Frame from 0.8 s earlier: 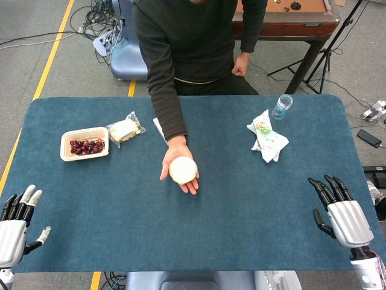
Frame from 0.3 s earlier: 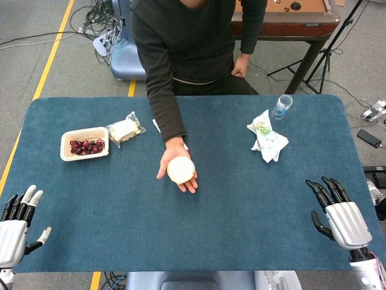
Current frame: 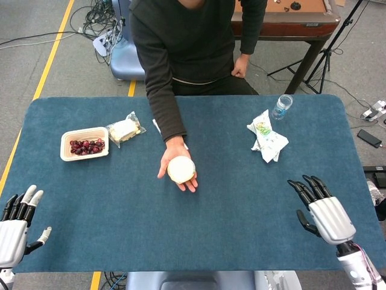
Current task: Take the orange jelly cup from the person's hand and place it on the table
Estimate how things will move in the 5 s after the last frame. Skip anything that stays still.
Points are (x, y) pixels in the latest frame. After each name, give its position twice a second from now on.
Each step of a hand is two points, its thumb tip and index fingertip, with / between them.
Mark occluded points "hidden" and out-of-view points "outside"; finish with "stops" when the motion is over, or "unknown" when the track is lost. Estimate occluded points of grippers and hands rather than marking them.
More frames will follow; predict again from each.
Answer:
orange jelly cup: (181, 169) (182, 169) (182, 168) (182, 168) (181, 167) (187, 166) (220, 166) (230, 171) (232, 176) (232, 168) (233, 164)
left robot hand: (50, 228)/(42, 192) (48, 229)/(40, 192) (47, 230)/(39, 194) (44, 232)/(35, 195) (42, 233)/(32, 196) (42, 233)/(32, 196) (45, 233)/(36, 196) (46, 233)/(37, 197) (45, 233)/(36, 197) (45, 233)/(36, 197) (45, 230)/(35, 194)
right robot hand: (298, 210)/(288, 181) (250, 203)/(232, 172) (208, 195)/(186, 165) (192, 187)/(172, 157) (182, 181)/(165, 155) (187, 179)/(173, 156) (220, 178)/(207, 156) (230, 183)/(218, 162) (230, 187)/(220, 167) (239, 181)/(223, 155) (282, 178)/(269, 151)
human hand on the left: (159, 178)/(183, 191) (160, 176)/(184, 189) (159, 176)/(184, 188) (159, 175)/(184, 188) (159, 175)/(183, 187) (159, 174)/(185, 184) stops

